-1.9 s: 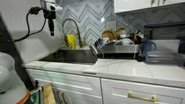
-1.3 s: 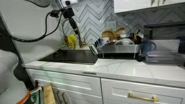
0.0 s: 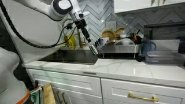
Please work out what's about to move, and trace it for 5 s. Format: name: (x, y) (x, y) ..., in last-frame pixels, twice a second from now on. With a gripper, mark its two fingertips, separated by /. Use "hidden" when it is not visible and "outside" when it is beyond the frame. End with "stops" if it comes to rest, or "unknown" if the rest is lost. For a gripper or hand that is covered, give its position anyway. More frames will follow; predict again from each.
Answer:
gripper: (90, 42)/(88, 40) (92, 46)/(89, 43) (93, 47)/(90, 45) (94, 47)/(91, 45) (94, 47)/(92, 45) (95, 48)/(93, 46) (95, 47)/(93, 46) (95, 45)/(93, 44) (95, 42)/(94, 41) (93, 44)/(92, 42) (93, 47)/(92, 45)

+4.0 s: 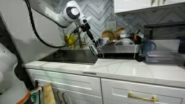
stainless steel cup: (94, 49) (94, 49) (94, 49) (94, 49) (94, 49) (93, 48) (92, 43) (92, 41) (92, 41) (92, 40) (91, 37)
gripper: (95, 42)/(94, 41) (93, 44)/(92, 42) (93, 47)/(92, 45) (94, 49)/(93, 47) (94, 50)/(93, 49) (93, 49)/(92, 48) (92, 44)/(91, 43) (93, 42)/(92, 41) (92, 42)/(92, 41) (91, 41)/(91, 40) (91, 38)/(90, 37)

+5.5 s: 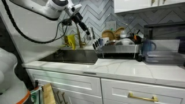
stainless steel cup: (90, 34) (95, 35) (99, 43) (102, 51) (103, 57) (104, 61) stops
gripper: (89, 34)/(90, 34) (92, 35)/(93, 34) (97, 44)/(99, 41) (99, 53)/(101, 49) (102, 58)/(103, 54) (103, 63)/(104, 59) (103, 65)/(103, 61) (103, 64)/(103, 57) (103, 58)/(103, 52) (104, 56)/(103, 49) (103, 55)/(104, 47)

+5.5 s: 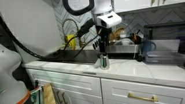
gripper: (105, 56)/(107, 46) (108, 60)/(112, 50) (108, 63)/(112, 55) (106, 64)/(111, 56) (105, 64)/(111, 57) (103, 63)/(110, 57) (102, 62)/(108, 58) (102, 62)/(106, 58) (103, 61)/(107, 58) (103, 61)/(107, 58) (101, 60)/(104, 57)

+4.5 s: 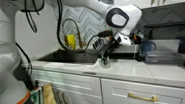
gripper: (103, 61)/(107, 58) (101, 60)/(104, 57) (101, 60)/(104, 57) (103, 61)/(105, 58) (106, 61)/(108, 58) (107, 61)/(108, 58) (105, 60)/(107, 55) (105, 58)/(108, 52) (105, 60)/(110, 52) (106, 62)/(112, 54) (106, 62)/(112, 55)

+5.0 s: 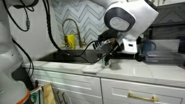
gripper: (106, 62)/(112, 55) (106, 61)/(113, 55) (104, 62)/(112, 57) (104, 63)/(112, 59) (104, 63)/(110, 60) (104, 63)/(110, 60) (104, 60)/(108, 57) (108, 62)/(111, 59) (110, 64)/(112, 60) (109, 65)/(111, 61) (107, 67)/(111, 61)

